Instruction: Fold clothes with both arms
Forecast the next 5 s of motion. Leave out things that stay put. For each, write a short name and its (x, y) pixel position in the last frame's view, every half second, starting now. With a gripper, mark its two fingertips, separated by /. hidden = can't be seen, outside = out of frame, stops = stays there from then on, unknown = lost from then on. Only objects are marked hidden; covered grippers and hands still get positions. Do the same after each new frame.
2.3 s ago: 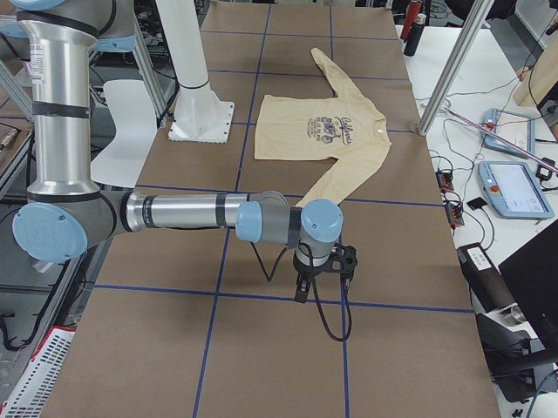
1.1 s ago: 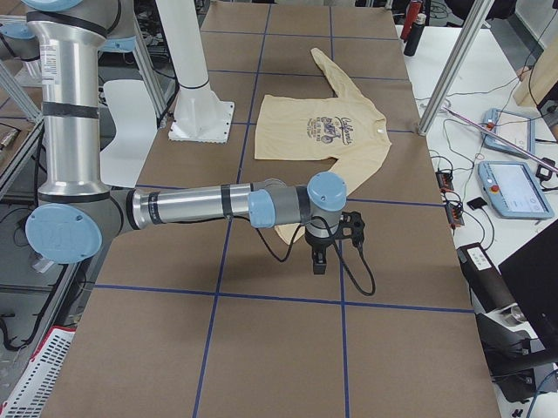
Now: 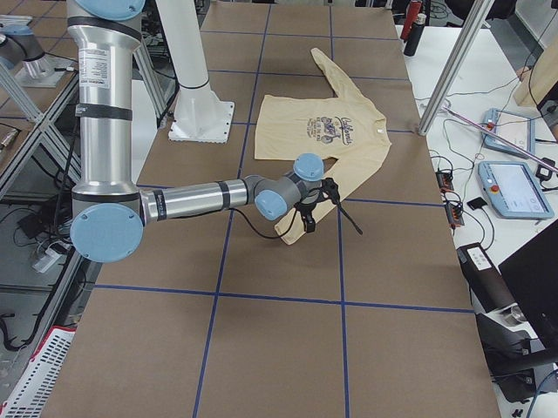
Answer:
yellow long-sleeved shirt: (326, 139) (326, 139) (326, 139) (326, 139) (326, 139) (326, 138) (327, 137) (327, 134) (326, 131) (326, 127) (325, 126)
robot's right gripper: (300, 208)/(307, 229) (292, 219)/(299, 241) (288, 226)/(295, 247) (285, 228)/(291, 247) (285, 232)/(289, 244) (288, 231)/(289, 233) (292, 206)/(292, 207) (317, 157)/(317, 158) (337, 111)/(337, 112) (356, 80)/(355, 81) (352, 84)/(352, 85)

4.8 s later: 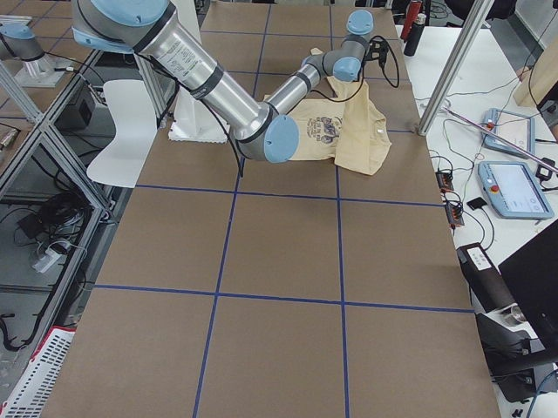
robot's left gripper: outside/(333, 4) outside/(333, 4) outside/(334, 4) outside/(334, 4) outside/(336, 3) outside/(334, 6) (327, 19)/(327, 25) (321, 37)/(321, 44) (319, 41)/(319, 49) (317, 48)/(317, 55) (316, 49)/(316, 56)
robot's right gripper: (354, 80)/(354, 80) (350, 88)/(350, 89) (346, 89)/(346, 90) (351, 78)/(351, 81) (355, 66)/(353, 84) (350, 78)/(346, 95) (343, 94)/(340, 109) (333, 111)/(333, 125) (330, 115)/(332, 129) stops

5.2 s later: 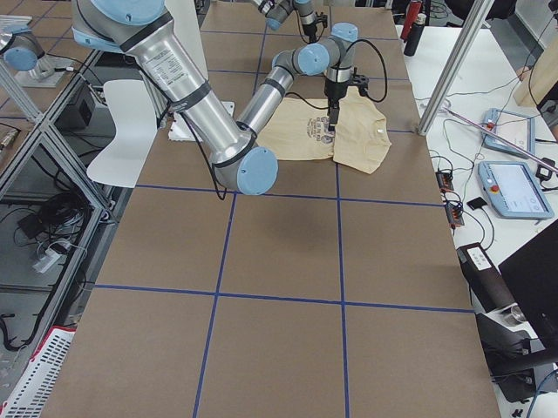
robot's left gripper: (316, 49)/(315, 56) (316, 49)/(315, 56) (316, 53)/(316, 55) (316, 54)/(316, 54) (327, 49)/(326, 50) (343, 39)/(343, 39) (356, 32)/(356, 32) (357, 45)/(357, 44) (355, 76)/(356, 76) (347, 100)/(348, 100) (332, 124)/(332, 124)
robot's right gripper: (330, 117)/(331, 130) (330, 116)/(331, 130) (330, 117)/(332, 131) (329, 118)/(331, 132) (321, 122)/(322, 137) (315, 133)/(317, 148) (313, 139)/(316, 154) stops

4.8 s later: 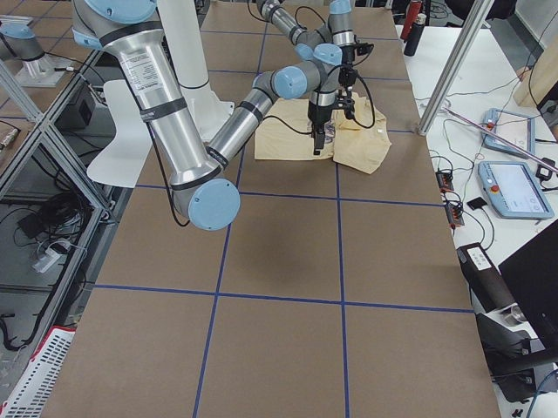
robot's left gripper: (337, 116)/(338, 116) (331, 128)/(333, 127) (330, 123)/(336, 121) (323, 106)/(328, 104) (316, 85)/(321, 85) (317, 67)/(322, 68) (316, 59)/(320, 61) stops
robot's right gripper: (314, 138)/(316, 155) (313, 138)/(316, 154) (312, 137)/(315, 153) (307, 126)/(308, 144) (289, 124)/(290, 142) (271, 133)/(270, 150) (261, 142)/(261, 158) (257, 144)/(256, 159) stops

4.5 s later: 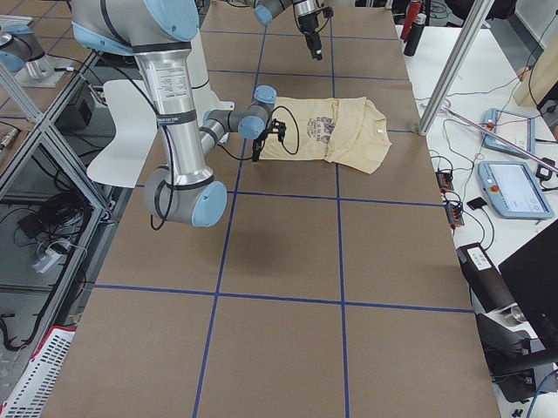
robot's left gripper: (316, 59)/(320, 61) (316, 59)/(320, 61) (316, 59)/(320, 61) (316, 59)/(320, 61) (316, 60)/(320, 62) (306, 65)/(310, 68) (279, 82)/(281, 88) (269, 85)/(271, 93) (268, 90)/(270, 97) stops
robot's right gripper: (256, 148)/(255, 161) (256, 149)/(254, 161) (255, 153)/(254, 160) (256, 153)/(256, 159) (256, 153)/(256, 153) (257, 147)/(257, 147) (262, 143)/(262, 143) (265, 140)/(264, 141) (266, 139)/(266, 139) stops

